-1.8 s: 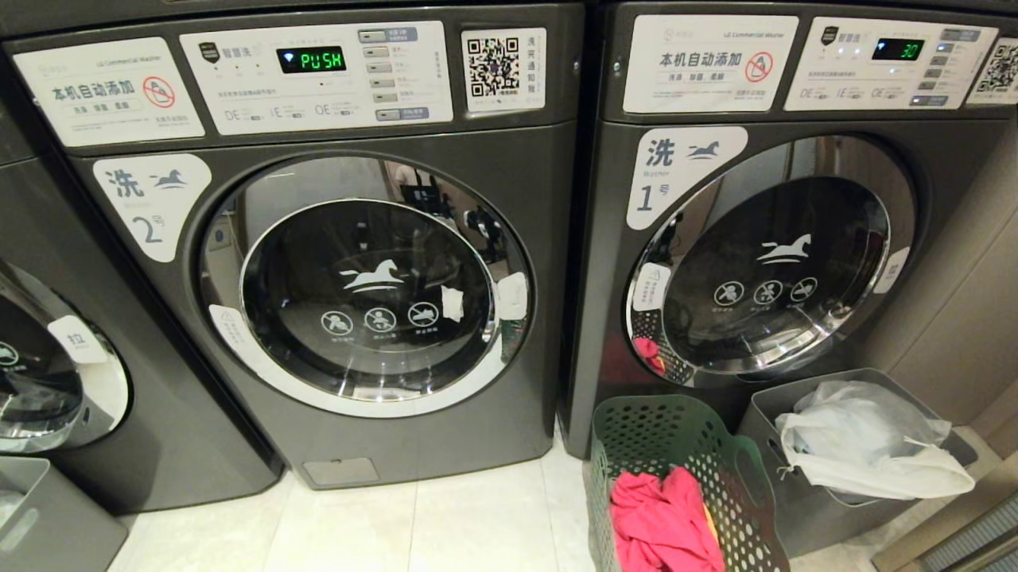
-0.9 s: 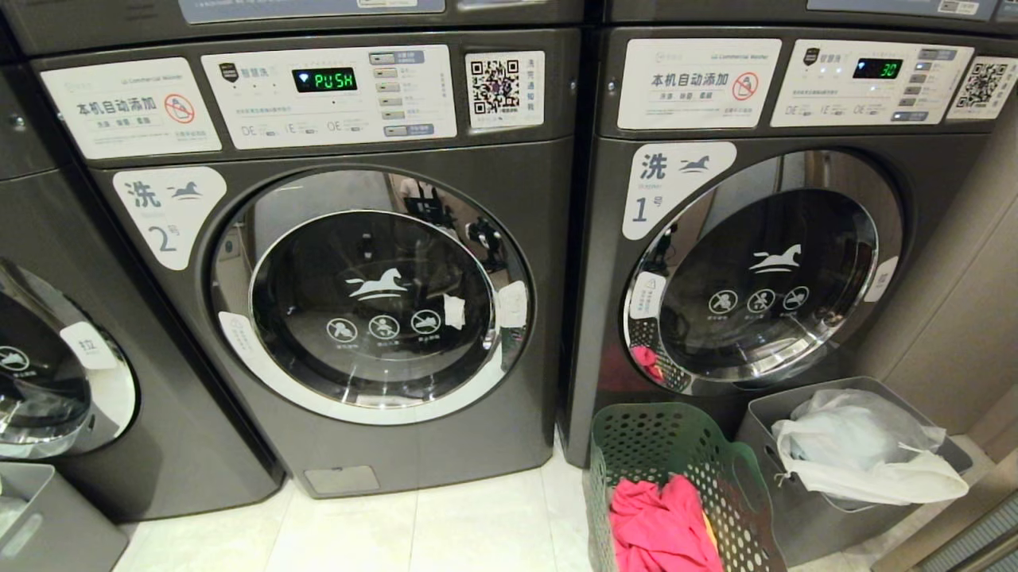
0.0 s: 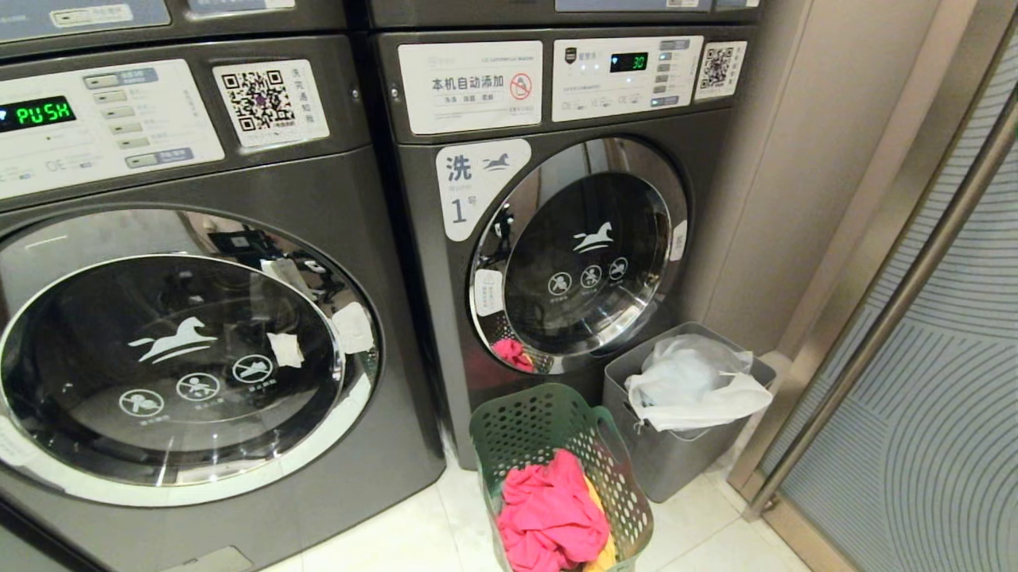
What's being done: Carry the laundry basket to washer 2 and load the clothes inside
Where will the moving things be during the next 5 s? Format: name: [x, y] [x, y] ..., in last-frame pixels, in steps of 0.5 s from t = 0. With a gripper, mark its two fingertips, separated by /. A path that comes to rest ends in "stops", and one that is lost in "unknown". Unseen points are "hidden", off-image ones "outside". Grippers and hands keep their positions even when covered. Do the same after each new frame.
round washer door with chrome rim: [173, 356] [173, 356] [173, 356] [169, 357] [137, 359] [88, 359] [59, 360] [32, 361] [32, 361] [32, 361] [95, 335]

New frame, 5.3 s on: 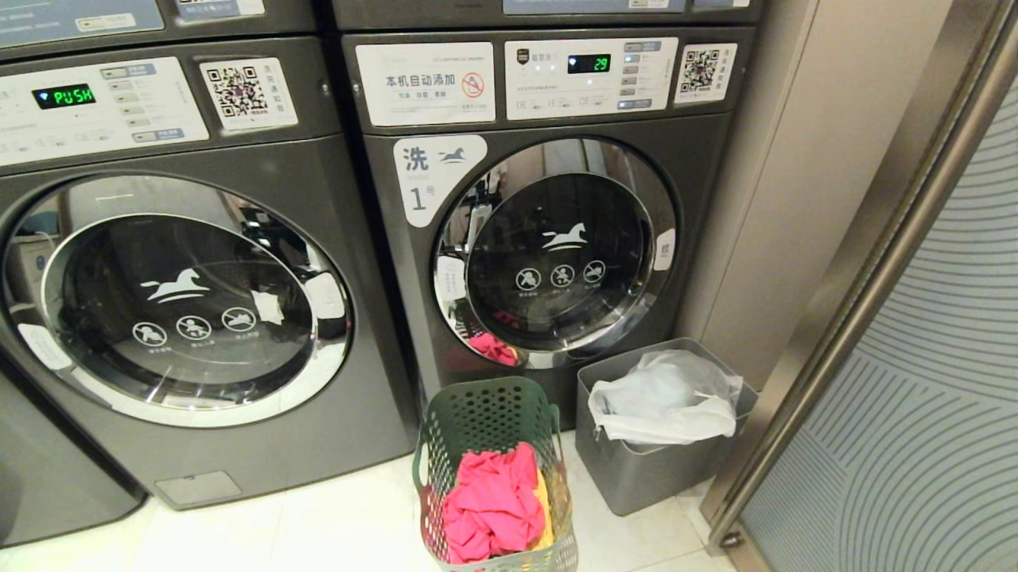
round washer door with chrome rim: [180, 300] [186, 299] [162, 321] [156, 329] stops
robot's left gripper: outside outside outside outside outside [191, 376]/[216, 365] [209, 371]/[254, 357] [242, 347]/[285, 345] [259, 354]/[301, 363] [264, 341]/[309, 348] [276, 335]/[320, 342]

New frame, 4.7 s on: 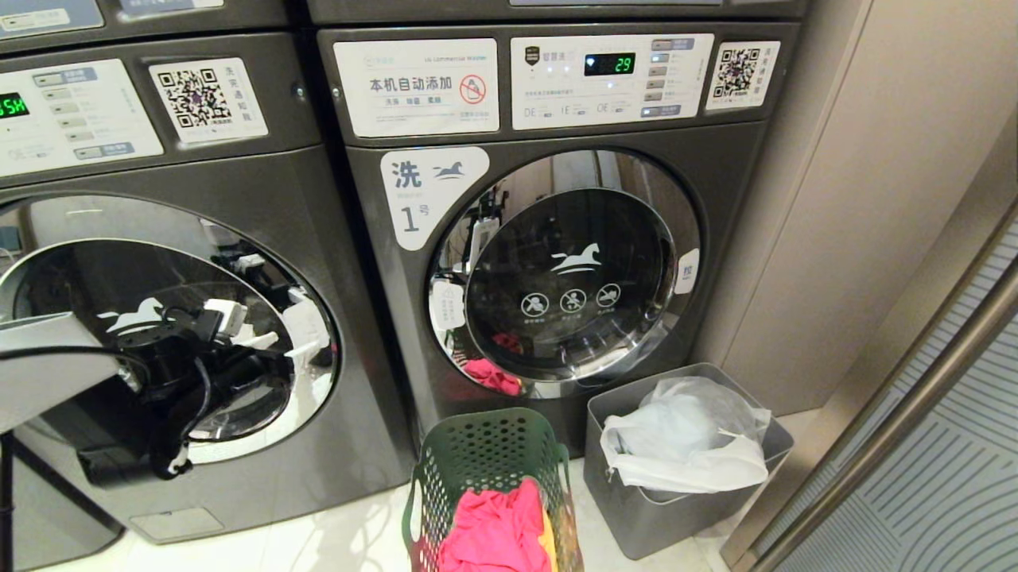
robot's left gripper: [274, 340]/[318, 347] [278, 336]/[321, 341] [286, 332]/[324, 336] [284, 335]/[318, 341] [290, 332]/[321, 341] [302, 334]/[332, 344] [314, 329]/[341, 339] [317, 325]/[344, 336] [315, 329]/[343, 340] [317, 334]/[343, 346] [319, 338]/[343, 352]

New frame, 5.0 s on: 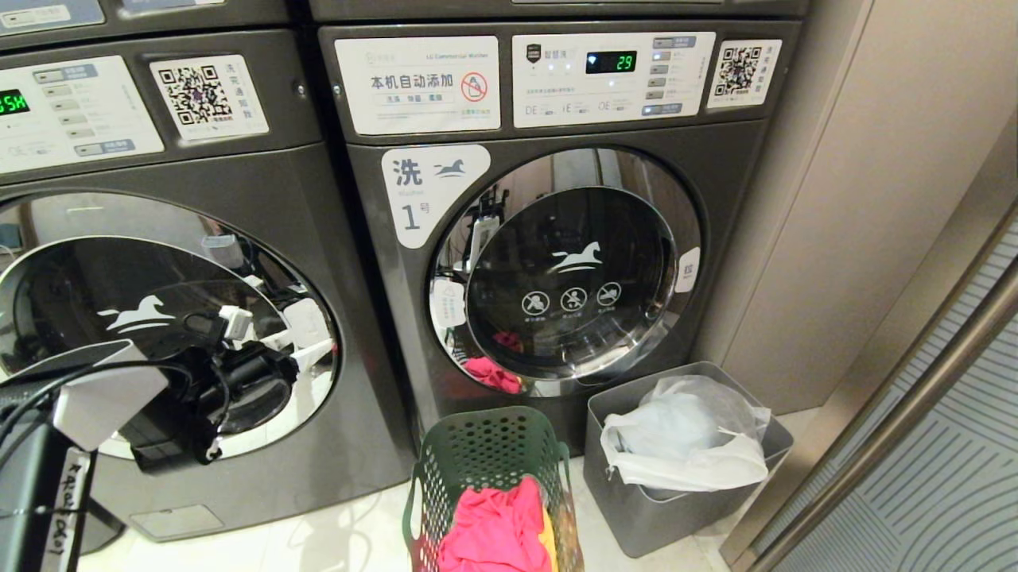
round washer door with chrome rim: [154, 326] [155, 326] [157, 324] [159, 324] [156, 323] [156, 323] [159, 327] [159, 330] [149, 336] [141, 340] [131, 348]
robot's left gripper: [319, 338]/[343, 352] [330, 341]/[353, 357] [338, 334]/[360, 350] [345, 335]/[364, 354] [346, 337]/[363, 355] [347, 340]/[363, 357] [346, 345]/[360, 362] [344, 344]/[359, 360] [303, 351]/[320, 365] [256, 364]/[276, 375] [161, 351]/[189, 358]

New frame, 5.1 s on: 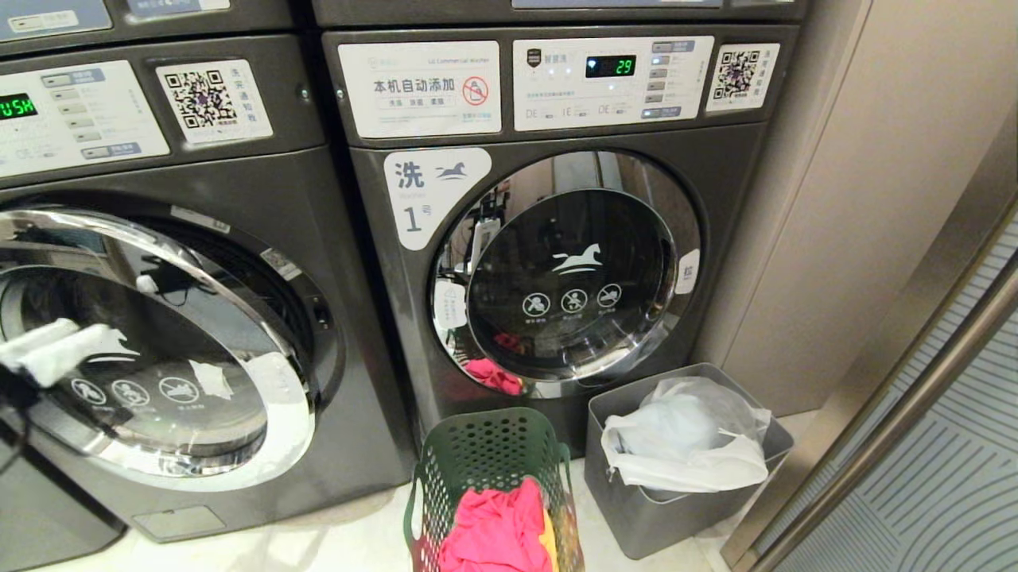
round washer door with chrome rim: [129, 350] [88, 400] [48, 450] [22, 471] [16, 481] [14, 483] [9, 489] stops
robot's left gripper: [66, 331]/[104, 336] outside outside outside outside outside outside outside outside outside outside

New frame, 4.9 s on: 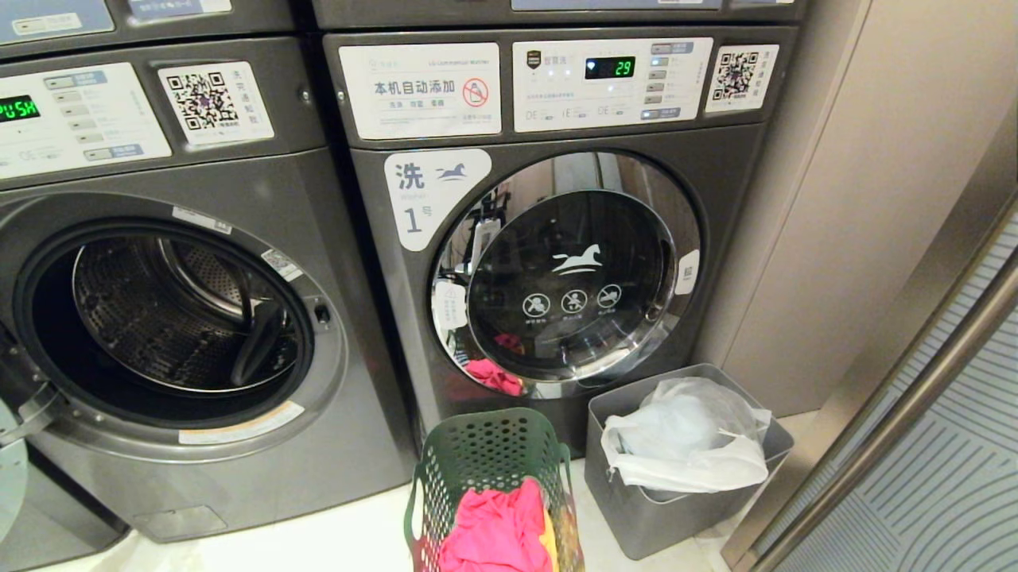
round washer door with chrome rim: [3, 485] [3, 485] [3, 485] [3, 485] [3, 485] [3, 485] [5, 465] [13, 400] [29, 375] [41, 375] [65, 378]

